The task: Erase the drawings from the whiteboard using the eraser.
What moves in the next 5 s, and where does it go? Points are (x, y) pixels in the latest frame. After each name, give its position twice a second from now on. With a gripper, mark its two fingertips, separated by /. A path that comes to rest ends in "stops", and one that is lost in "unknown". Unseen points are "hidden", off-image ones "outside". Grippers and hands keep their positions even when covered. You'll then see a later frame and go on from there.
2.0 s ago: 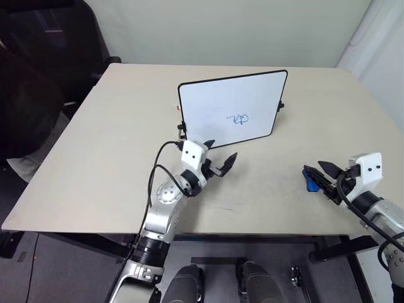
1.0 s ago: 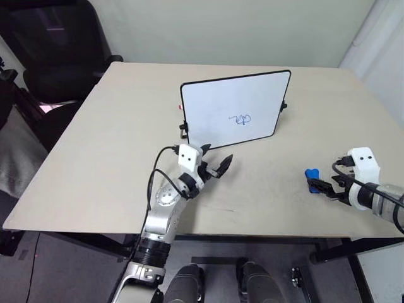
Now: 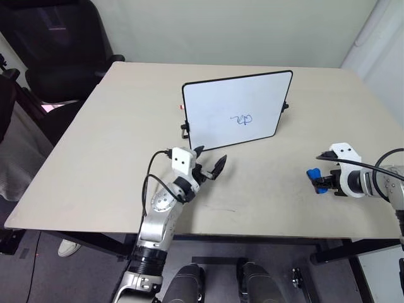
blue whiteboard eraser: (317, 181) (279, 138) (245, 126) (228, 122) (238, 119) (242, 123) (220, 118) (219, 126) (241, 122) (209, 116) (229, 120)
left gripper: (205, 146)/(227, 155) (205, 145)/(227, 154) (203, 143)/(225, 151) (201, 142)/(224, 150) (199, 141)/(222, 150) (198, 140)/(221, 148) stops
right gripper: (312, 182)/(314, 183) (274, 140)/(276, 139) (240, 128)/(242, 128) (224, 124)/(226, 124) (232, 121)/(235, 121) (235, 123)/(238, 124) (214, 121)/(217, 121) (214, 127)/(217, 127) (233, 122)/(237, 123) (205, 118)/(207, 117) (223, 120)/(226, 121)

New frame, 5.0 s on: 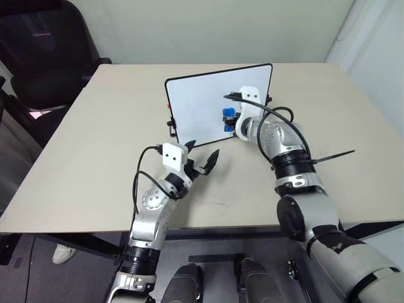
blue whiteboard eraser: (229, 120) (229, 122) (230, 123) (237, 124) (229, 126) (220, 127) (239, 125) (222, 126) (236, 126) (224, 119) (232, 121)
right gripper: (223, 120)/(226, 121) (223, 122)/(226, 122) (223, 124)/(226, 124) (230, 123)/(233, 124) (222, 125)/(225, 126) (214, 128)/(217, 128) (232, 123)/(235, 125) (215, 125)/(218, 126) (229, 121)/(232, 124) (218, 117)/(221, 119) (225, 119)/(229, 121)

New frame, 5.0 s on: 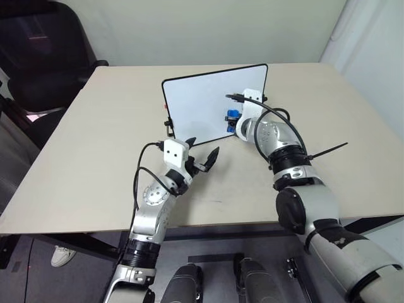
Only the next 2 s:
blue whiteboard eraser: (232, 121) (223, 119) (220, 109) (275, 121) (298, 155)
right gripper: (225, 119)/(229, 121) (216, 118)/(220, 119) (215, 111)/(217, 111) (268, 121)/(271, 122) (292, 155)/(295, 156)

